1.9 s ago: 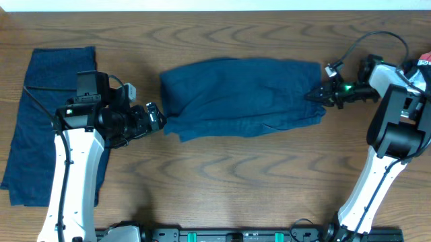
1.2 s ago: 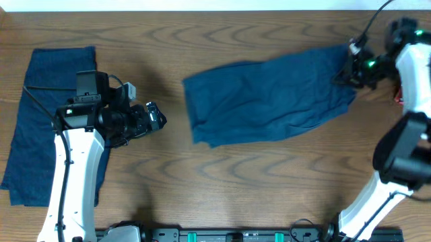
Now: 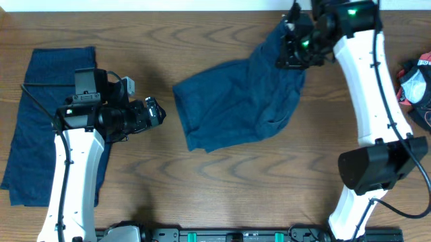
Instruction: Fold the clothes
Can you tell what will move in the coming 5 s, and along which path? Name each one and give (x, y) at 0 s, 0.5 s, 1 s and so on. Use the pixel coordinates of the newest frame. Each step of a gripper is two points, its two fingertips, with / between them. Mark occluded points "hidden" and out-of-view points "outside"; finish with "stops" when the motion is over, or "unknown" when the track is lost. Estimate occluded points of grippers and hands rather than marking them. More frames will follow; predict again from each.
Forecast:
navy blue shorts: (242, 99) (224, 107) (226, 106) (280, 96) (281, 95) (264, 97) (247, 99) (230, 102) (239, 99) (271, 97) (302, 92)
robot's left gripper: (136, 125)/(164, 113) (125, 121)/(152, 106) (106, 126)/(129, 105) (111, 125)/(134, 105) (112, 126)/(134, 106) (114, 126)/(136, 106) (115, 127)/(137, 107) stops
robot's right gripper: (277, 65)/(277, 65) (251, 72)/(251, 72) (268, 70)/(268, 70) (349, 71)/(349, 71) (320, 71)/(320, 71) (273, 73)/(273, 73) (266, 76)/(266, 76) (241, 78)/(241, 78) (246, 80)/(246, 80) (354, 77)/(354, 77) (362, 73)/(362, 73)

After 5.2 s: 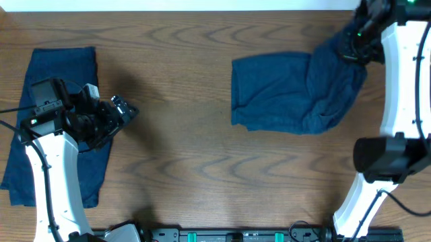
navy blue shorts: (298, 87) (290, 90) (280, 99) (262, 101) (250, 102) (246, 101) (246, 101) (242, 101) (234, 101) (265, 80) (306, 54)
robot's right gripper: (347, 59)/(347, 59) (338, 57)/(338, 57) (320, 69)/(320, 69) (280, 69)/(280, 69) (209, 79)/(224, 76) (218, 79)/(241, 76) (258, 91)/(289, 92) (271, 99)/(297, 103) (257, 101)/(263, 102) (260, 100)/(260, 100) (311, 40)/(311, 40)

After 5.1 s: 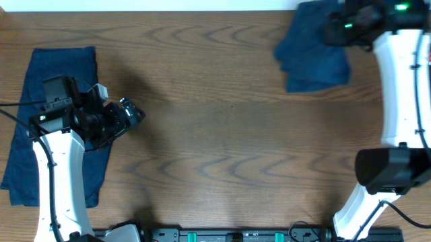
navy blue shorts: (314, 48) (346, 42) (379, 36) (397, 42) (412, 51) (412, 69) (373, 56) (347, 59) (333, 75) (377, 50) (404, 37)
robot's right gripper: (332, 34)/(332, 34) (398, 34)/(398, 34) (409, 18)/(409, 18) (419, 3)/(419, 3) outside outside (406, 25)/(406, 25) (359, 50)/(359, 50) (354, 54)/(354, 54) (396, 18)/(396, 18) outside

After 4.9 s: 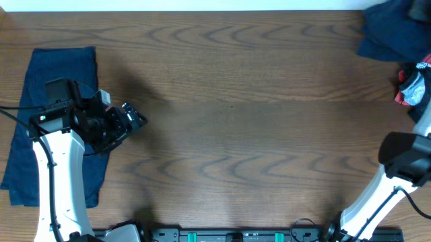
navy blue shorts: (397, 31) (423, 56) (416, 51) (404, 65) (408, 30) (414, 42) (415, 47) (376, 33) (329, 44) (283, 67) (276, 77)
robot's right gripper: (430, 4)/(430, 4) outside outside outside outside outside outside outside (316, 30)/(316, 30) (285, 53)/(285, 53) (291, 57)/(291, 57)

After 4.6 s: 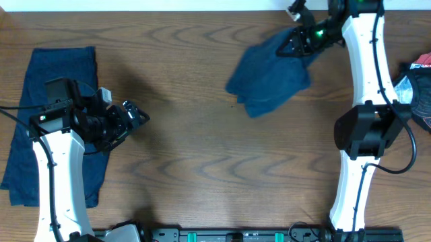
navy blue shorts: (271, 73) (278, 79) (286, 85) (296, 86) (310, 72) (317, 60) stops
robot's left gripper: (125, 136)/(148, 117) (125, 134)/(148, 115) (125, 134)/(148, 115) (124, 134)/(148, 115) (134, 136)/(157, 120) (160, 127)/(186, 117) (187, 108)/(207, 99) (220, 104)/(235, 96) (239, 109)/(254, 100) (244, 104)/(258, 92) (216, 106)/(228, 89)
robot's right gripper: (277, 53)/(277, 53) (298, 64)/(298, 64) (313, 87)/(314, 88) (317, 88)/(334, 91) (339, 67)/(339, 67) (323, 52)/(352, 56) (377, 21)/(417, 32) (361, 23)/(405, 30) (309, 52)/(353, 44) (307, 67)/(352, 56) (304, 59)/(345, 56)

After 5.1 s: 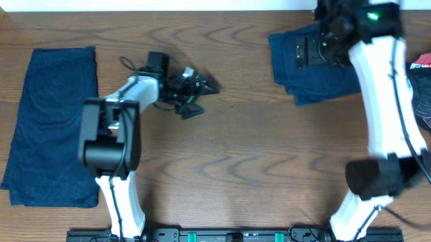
navy blue shorts: (317, 60) (317, 60) (317, 60) (317, 60) (315, 60) (314, 58) (339, 50) (387, 51) (417, 69) (418, 85) (411, 91)
robot's left gripper: (203, 110)/(217, 92) (177, 111)/(199, 98) (175, 118)/(198, 104) (175, 118)/(198, 105) (179, 119)/(203, 106) (179, 121)/(203, 107) (179, 121)/(203, 108) (179, 121)/(203, 108) (180, 123)/(204, 109) (186, 125)/(211, 113) (186, 125)/(211, 113)
robot's right gripper: (299, 59)/(337, 58) (337, 68)/(370, 75) (332, 65)/(363, 70) (350, 58)/(379, 65) (328, 60)/(347, 63) (335, 67)/(335, 67) (361, 34)/(361, 34) (429, 39)/(429, 39) outside outside outside

